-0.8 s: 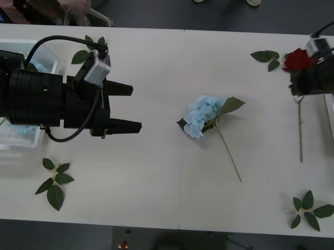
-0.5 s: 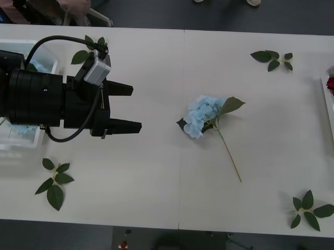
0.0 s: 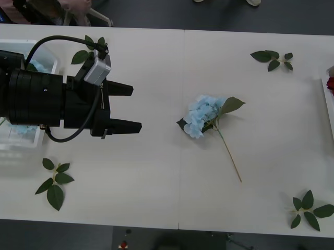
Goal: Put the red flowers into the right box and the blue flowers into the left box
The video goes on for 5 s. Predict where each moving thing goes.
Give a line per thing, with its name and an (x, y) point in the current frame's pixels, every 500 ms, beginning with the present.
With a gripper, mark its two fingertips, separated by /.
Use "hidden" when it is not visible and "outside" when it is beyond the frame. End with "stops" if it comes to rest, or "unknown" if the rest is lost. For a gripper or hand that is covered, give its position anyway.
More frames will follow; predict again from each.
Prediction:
blue hydrangea: (211, 124) (211, 124) (211, 124) (211, 124) (211, 124) (211, 124) (215, 122) (215, 96) (210, 35) (189, 24) (184, 24)
left gripper: (133, 91)/(141, 128) (133, 91)/(141, 128) (133, 91)/(141, 128) (133, 91)/(141, 128) (133, 91)/(141, 128) (133, 91)/(141, 128) (133, 91)/(141, 128) (133, 92)/(141, 129) (131, 101)/(139, 132) (126, 107)/(131, 114) (154, 96)/(159, 101)
right gripper: outside outside outside outside (208, 137)/(229, 132) (208, 135)/(227, 130) (217, 132)/(221, 131) (214, 107)/(218, 105) (205, 51)/(207, 49) (183, 40)/(185, 38) (178, 40)/(180, 38)

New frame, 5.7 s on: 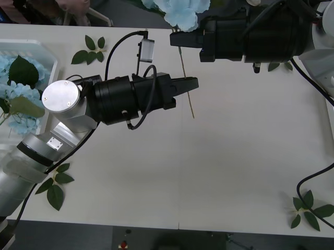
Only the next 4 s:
blue hydrangea: (178, 22) (175, 29) (144, 17) hidden (4, 81) (5, 87) hidden hidden hidden
left gripper: (194, 82)/(198, 83) (193, 82)/(195, 83) (166, 77)/(169, 78) outside outside outside outside outside (117, 71)/(136, 96)
right gripper: (170, 40)/(172, 38) (170, 44)/(178, 35) (172, 49)/(186, 37) (226, 75)/(230, 50) (241, 96)/(238, 66) (244, 104)/(236, 73) (247, 106)/(237, 75) stops

